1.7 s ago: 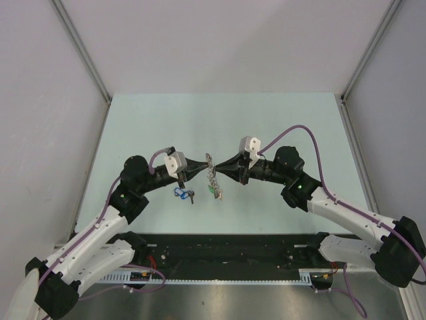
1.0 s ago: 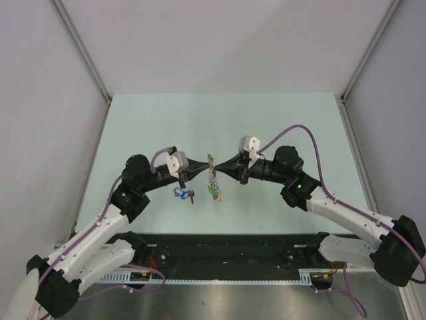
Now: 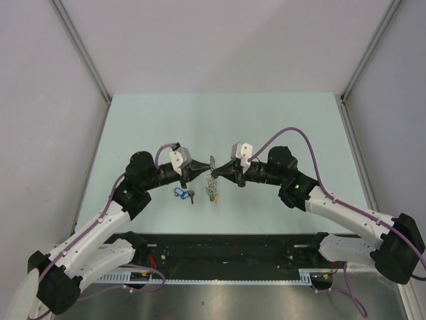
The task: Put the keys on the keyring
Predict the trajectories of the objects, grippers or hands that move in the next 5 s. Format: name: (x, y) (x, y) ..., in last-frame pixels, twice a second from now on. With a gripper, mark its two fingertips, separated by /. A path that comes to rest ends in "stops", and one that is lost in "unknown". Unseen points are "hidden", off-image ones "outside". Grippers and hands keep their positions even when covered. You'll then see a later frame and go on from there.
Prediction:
robot's left gripper: (210, 167)/(210, 167) (209, 164)/(209, 164) (206, 162)/(206, 162) (205, 158)/(205, 158) (205, 158)/(205, 158) (205, 159)/(205, 159) (204, 157)/(204, 157) (203, 156)/(203, 156) (203, 155)/(203, 155) (202, 155)/(203, 158) (207, 162)/(210, 177)
robot's right gripper: (213, 171)/(213, 171) (212, 169)/(212, 169) (211, 169)/(211, 169) (211, 168)/(212, 166) (212, 165)/(216, 157) (209, 160)/(212, 155) (208, 160)/(211, 155) (207, 161)/(210, 156) (207, 159)/(207, 159) (211, 162)/(211, 162) (214, 172)/(214, 172)

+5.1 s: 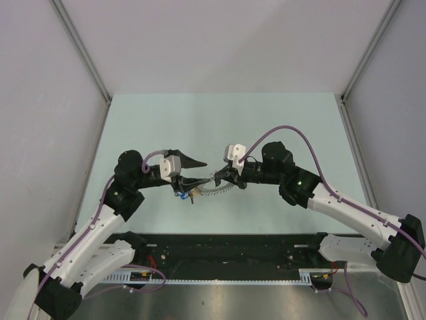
large metal keyring with tags: (214, 185) (216, 193) (215, 196) (214, 196) (215, 201) (215, 202) (217, 202) (217, 204) (213, 191) (212, 189) (216, 194)
key with black tag: (218, 181) (220, 187) (219, 189) (220, 189) (221, 192) (220, 192) (221, 193) (221, 193) (219, 187) (217, 185) (220, 188)
robot's left gripper: (207, 165)/(210, 179) (210, 175)/(211, 182) (214, 174)/(215, 180) (211, 175)/(213, 186) (216, 185)/(216, 190) (215, 186)/(215, 190) (215, 189)/(215, 191) (216, 191)/(216, 191) (211, 181)/(211, 181) (211, 178)/(211, 178) (208, 172)/(210, 181)
robot's right gripper: (215, 175)/(215, 175) (216, 182)/(216, 182) (216, 184)/(216, 184) (217, 184)/(217, 184) (217, 187)/(217, 187) (217, 187)/(217, 187) (217, 188)/(217, 188) (217, 189)/(217, 189) (217, 181)/(217, 181) stops

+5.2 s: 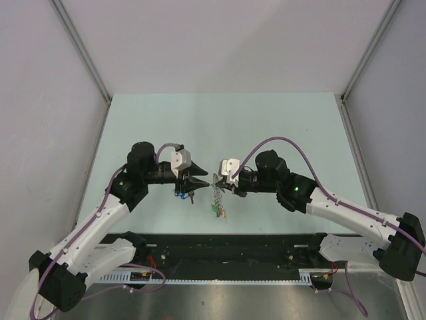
large metal keyring with tags: (218, 195) (218, 199) (219, 202) (217, 202) (218, 198) (217, 195) (220, 198) (222, 203) (224, 208) (223, 209) (220, 210)
key with black tag: (222, 189) (221, 192) (222, 194) (221, 193) (221, 193) (222, 193) (224, 195) (222, 198) (219, 201) stops
robot's left gripper: (208, 174)/(209, 184) (213, 185)/(213, 191) (216, 189)/(216, 193) (216, 192)/(216, 192) (214, 185)/(214, 185) (214, 185)/(214, 185) (213, 179)/(213, 183) (212, 181)/(212, 190) (213, 184)/(213, 193) stops
robot's right gripper: (216, 184)/(216, 184) (217, 188)/(217, 188) (216, 190)/(216, 190) (216, 190)/(216, 190) (219, 185)/(219, 185) (218, 188)/(218, 188) (217, 188)/(217, 188) (215, 189)/(215, 189) (216, 194)/(216, 194) stops

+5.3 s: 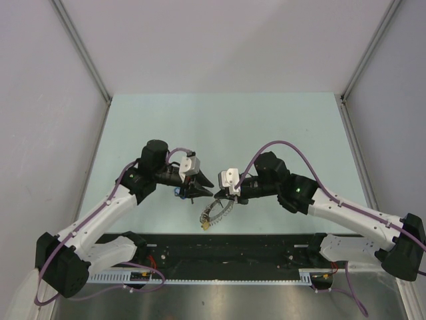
large metal keyring with tags: (218, 210) (217, 209) (214, 208) (216, 208) (218, 207) (219, 206) (221, 195) (238, 166) (253, 145) (254, 157) (256, 158)
key with black tag: (220, 203) (220, 202) (220, 202) (220, 202) (221, 200) (221, 198) (227, 191) (243, 157) (249, 142) (253, 173) (247, 178)
robot's left gripper: (214, 187)/(213, 194) (213, 191)/(213, 191) (214, 192)/(214, 195) (216, 195)/(216, 198) (217, 197)/(217, 197) (216, 192)/(216, 192) (213, 179)/(214, 188) (166, 143)/(186, 154) (130, 141)/(156, 141) (121, 142)/(147, 141) (114, 142)/(142, 140)
robot's right gripper: (214, 196)/(214, 196) (214, 196)/(214, 196) (214, 195)/(214, 195) (214, 195)/(214, 195) (216, 194)/(216, 194) (221, 193)/(221, 193) (219, 187)/(219, 187) (240, 152)/(240, 152) (254, 125)/(254, 125) (252, 164)/(255, 164) (272, 136)/(296, 135)

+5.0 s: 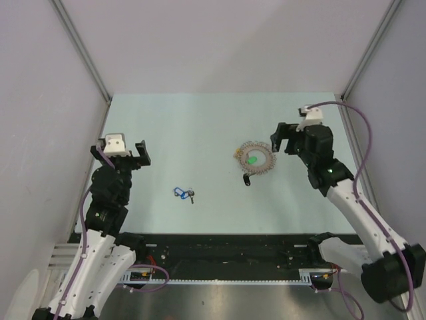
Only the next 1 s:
robot's left gripper: (114, 142)/(142, 140) (103, 148)/(132, 144) (106, 161)/(133, 157)
robot's right gripper: (273, 136)/(296, 135) (324, 147)/(353, 151) (314, 159)/(343, 159)

